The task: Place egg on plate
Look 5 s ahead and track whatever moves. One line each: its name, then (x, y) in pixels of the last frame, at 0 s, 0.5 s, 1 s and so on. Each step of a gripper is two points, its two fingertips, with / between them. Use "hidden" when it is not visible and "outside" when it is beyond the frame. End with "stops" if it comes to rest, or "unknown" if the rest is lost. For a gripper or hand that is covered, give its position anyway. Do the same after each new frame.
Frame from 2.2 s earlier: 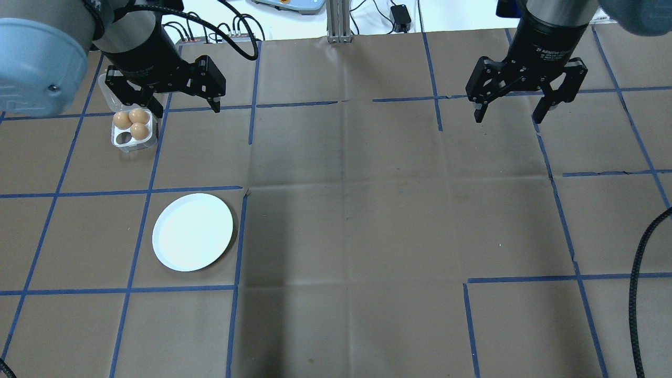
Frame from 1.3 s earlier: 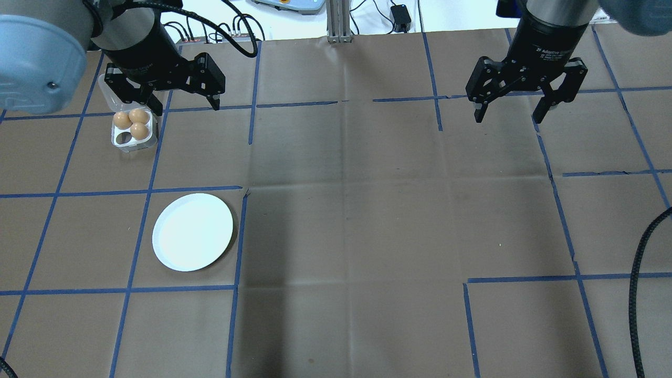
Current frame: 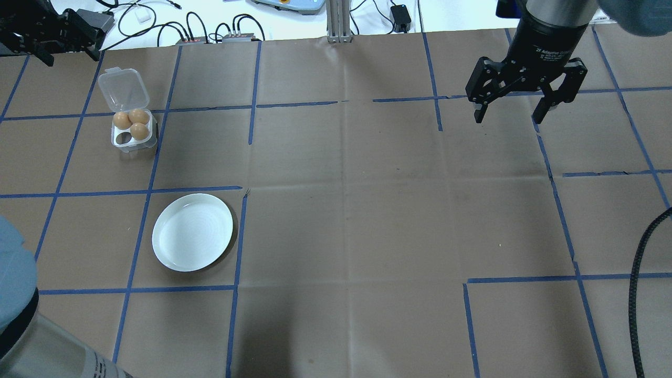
brown egg: (139, 131) (139, 131) (139, 131) (139, 131) (139, 131) (139, 131) (138, 131) (135, 130) (121, 129) (140, 162) (172, 206)
left gripper: (50, 65)/(98, 60) (69, 84)/(111, 82) (94, 109)/(131, 108) (114, 128)/(145, 127) (120, 132)/(146, 131) (122, 134)/(147, 133) (126, 134)/(147, 133) (124, 132)/(144, 131) (111, 131)/(131, 130) (129, 163)/(151, 163) (161, 209)/(183, 208)

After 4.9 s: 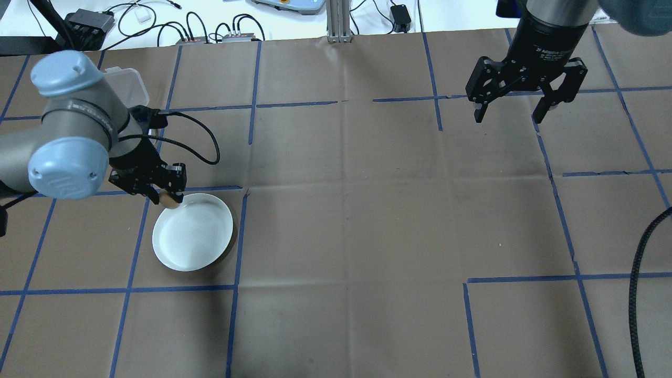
brown egg: (168, 200) (185, 227) (194, 217) (203, 205) stops
left gripper: (156, 202)/(180, 201) (172, 229)/(195, 228) (161, 225)/(200, 222) (125, 178)/(172, 177) (90, 123)/(135, 128) (80, 108)/(112, 125) (82, 100)/(100, 127) (87, 97)/(100, 128) (110, 103)/(115, 132) (117, 106)/(124, 135) (121, 108)/(125, 133)

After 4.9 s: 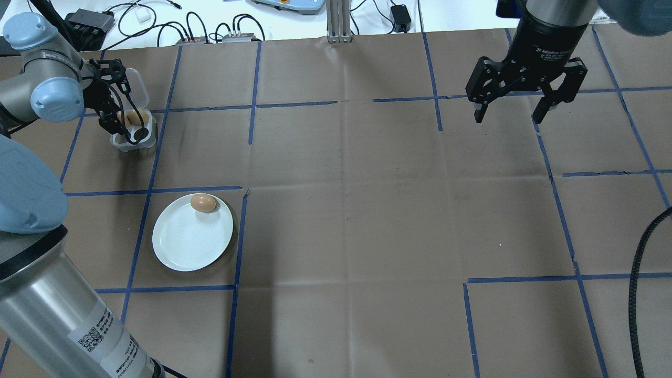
brown egg: (122, 120) (122, 118) (115, 114) (103, 118) (132, 166) (167, 213) (178, 219) (171, 216) stops
left gripper: (121, 107)/(126, 135) (120, 110)/(123, 127) (113, 106)/(115, 123) (98, 112)/(108, 129) (123, 164)/(141, 173) (157, 215)/(179, 216) (161, 219)/(190, 219) (137, 194)/(182, 191) (108, 149)/(155, 142) (97, 121)/(140, 116) (109, 117)/(146, 113)

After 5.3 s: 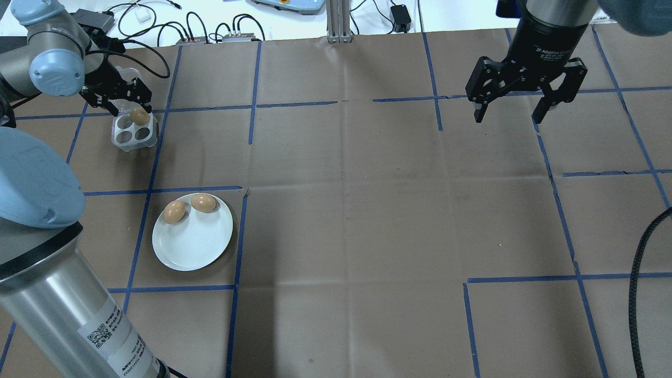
brown egg: (139, 116) (139, 116) (136, 116) (129, 111) (143, 136) (164, 178) (185, 220) (186, 229) (183, 226) stops
left gripper: (116, 114)/(149, 111) (124, 117)/(148, 115) (127, 117)/(146, 116) (118, 112)/(138, 111) (132, 137)/(154, 135) (153, 180)/(176, 177) (169, 221)/(197, 217) (152, 204)/(194, 199) (134, 173)/(185, 168) (137, 152)/(190, 147) (148, 133)/(206, 127)

